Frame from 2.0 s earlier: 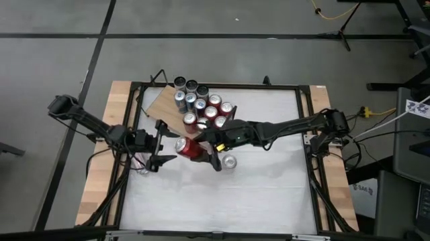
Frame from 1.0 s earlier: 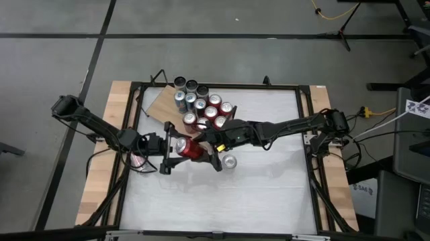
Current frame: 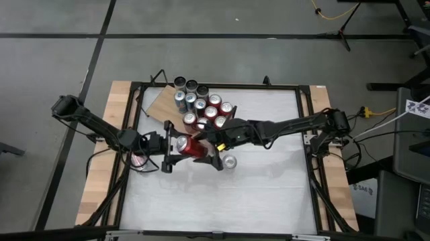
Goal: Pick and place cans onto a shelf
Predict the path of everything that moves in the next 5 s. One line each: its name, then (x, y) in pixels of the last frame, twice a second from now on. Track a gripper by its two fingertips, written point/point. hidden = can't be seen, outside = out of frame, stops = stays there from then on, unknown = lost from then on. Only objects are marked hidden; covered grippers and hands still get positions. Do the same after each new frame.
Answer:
red soda can: (192, 147) (189, 143) (177, 127) (170, 117) (171, 115) (174, 115) stops
robot's left gripper: (192, 137)/(191, 153) (189, 131)/(189, 146) (175, 114)/(179, 126) (166, 105)/(172, 115) (170, 105)/(176, 115) (175, 105)/(179, 115) (179, 106)/(182, 116) (178, 107)/(182, 118) (177, 105)/(182, 116) (177, 105)/(182, 116) (175, 102)/(180, 113)
robot's right gripper: (193, 161)/(191, 141) (206, 145)/(206, 128) (210, 126)/(212, 110) stops

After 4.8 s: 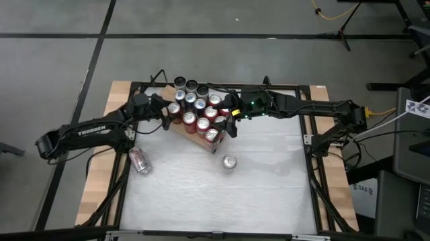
robot's left gripper: (176, 103)/(181, 114) (173, 100)/(179, 111) (174, 99)/(178, 111) (173, 98)/(178, 105) (163, 99)/(168, 102) (162, 107)/(166, 109) (162, 109)/(166, 110) (163, 109)/(167, 110) (164, 115)/(167, 115) (167, 112)/(170, 111) (167, 107)/(171, 108)

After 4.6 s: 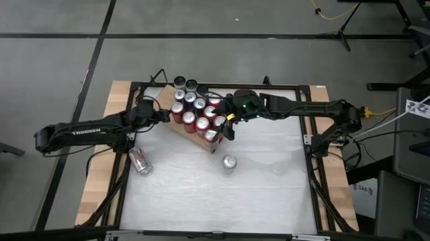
robot's left gripper: (167, 111)/(171, 111) (167, 108)/(171, 109) (170, 118)/(173, 120) (172, 128)/(174, 131) (174, 116)/(177, 118) (176, 120)/(180, 122) (174, 115)/(178, 117) (173, 115)/(177, 117) (178, 138)/(180, 141) (179, 151)/(180, 156) (185, 157)/(186, 162)
robot's right gripper: (210, 128)/(212, 113) (211, 129)/(213, 113) (214, 147)/(212, 131) (219, 161)/(217, 144) (216, 154)/(216, 136) (216, 154)/(216, 136) (216, 154)/(216, 136) (217, 154)/(217, 136) (219, 163)/(219, 145) (227, 168)/(231, 150) (227, 164)/(236, 149)

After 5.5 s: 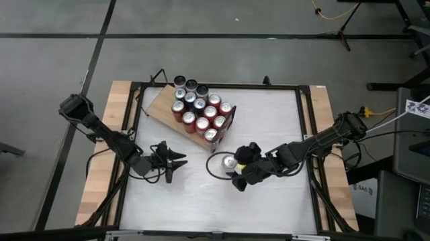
silver soda can: (229, 164) (229, 164) (229, 164) (229, 164) (229, 164) (228, 164) (217, 169) (212, 170) (214, 173) (216, 176) (216, 176)
robot's right gripper: (226, 173)/(234, 158) (223, 164)/(234, 151) (220, 161)/(233, 150) (220, 163)/(232, 152) (221, 165)/(233, 155) (223, 166)/(232, 157) (213, 175)/(217, 162) (208, 178)/(206, 164) (214, 184)/(208, 172) (219, 186)/(212, 173) (220, 186)/(211, 172)

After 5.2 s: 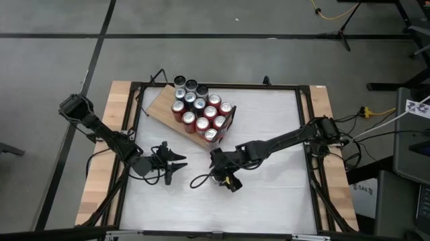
robot's left gripper: (187, 158)/(188, 164) (189, 157)/(190, 163) (192, 156)/(193, 164) (202, 155)/(202, 166) (214, 160)/(214, 172) (215, 161)/(215, 180) (219, 167)/(218, 186) stops
robot's right gripper: (219, 184)/(210, 168) (219, 184)/(210, 168) (220, 183)/(211, 167) (223, 180)/(215, 162) (234, 172)/(227, 153) (236, 168)/(230, 149) stops

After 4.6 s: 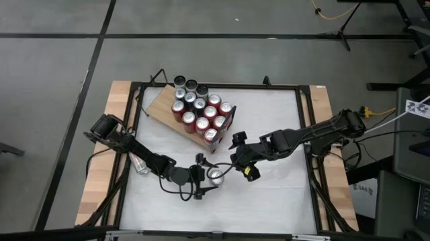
silver soda can: (216, 177) (216, 177) (216, 175) (216, 173) (213, 168) (197, 152) (173, 119) (158, 109) stops
robot's left gripper: (219, 168)/(219, 186) (219, 168)/(219, 186) (219, 165)/(221, 180) (218, 164)/(221, 177) (216, 160)/(218, 174) (199, 142)/(201, 156) (170, 107)/(176, 120) (152, 97)/(159, 108) (154, 101)/(163, 109) stops

